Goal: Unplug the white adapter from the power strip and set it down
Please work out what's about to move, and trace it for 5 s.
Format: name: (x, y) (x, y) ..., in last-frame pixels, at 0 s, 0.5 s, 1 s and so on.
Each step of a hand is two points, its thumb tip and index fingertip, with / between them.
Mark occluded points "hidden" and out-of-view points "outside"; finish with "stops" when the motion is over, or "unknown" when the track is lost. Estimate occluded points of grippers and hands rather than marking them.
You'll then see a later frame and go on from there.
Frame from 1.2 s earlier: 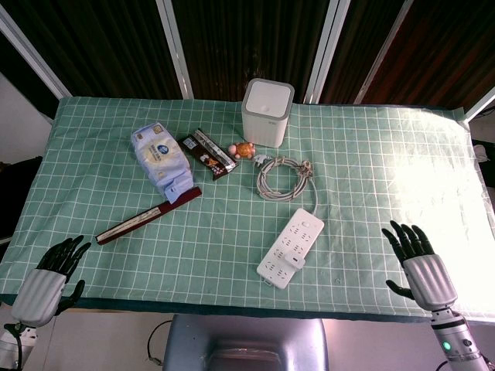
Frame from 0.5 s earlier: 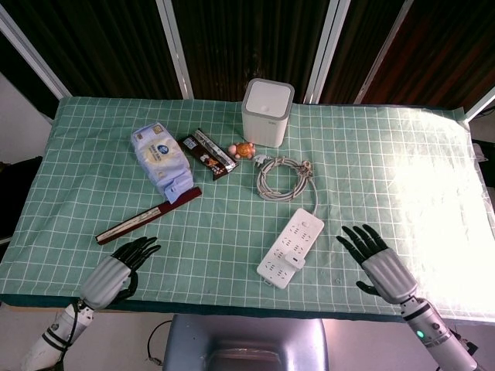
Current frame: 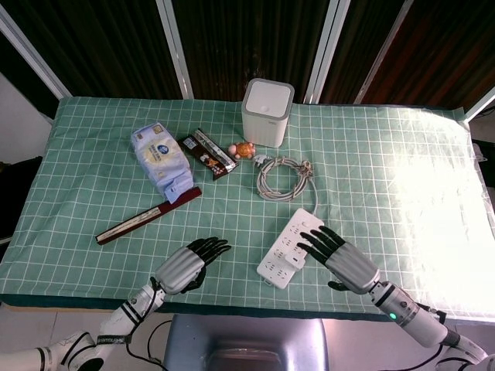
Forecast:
left robot hand: (203, 267)/(230, 247) (230, 272)/(254, 254) (240, 282)/(265, 266) (248, 288)/(273, 271) (254, 292)/(279, 276) stops
right robot hand: (328, 284)/(297, 244) (322, 279)/(292, 238) (321, 278)/(289, 237) (319, 280)/(287, 240) (316, 282)/(283, 243) (311, 282)/(277, 245) (304, 275)/(271, 246) (299, 269)/(268, 249) (296, 269)/(270, 254) (295, 268)/(275, 257) (294, 268)/(275, 257)

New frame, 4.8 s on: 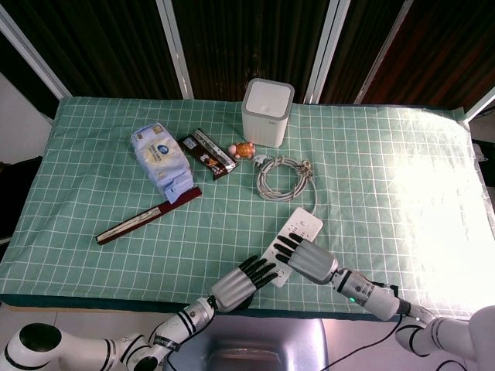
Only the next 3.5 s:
left robot hand: (252, 291)/(278, 275) (252, 291)/(278, 274) (252, 291)/(278, 274) (252, 291)/(278, 274) (237, 278)/(261, 260) (224, 265)/(245, 243) (194, 259)/(212, 231) (93, 260)/(98, 226)
right robot hand: (295, 268)/(275, 257) (294, 268)/(275, 257) (295, 270)/(276, 260) (295, 272)/(273, 264) (318, 267)/(296, 257) (341, 262)/(325, 250) (366, 269)/(340, 232) (426, 271)/(429, 219)

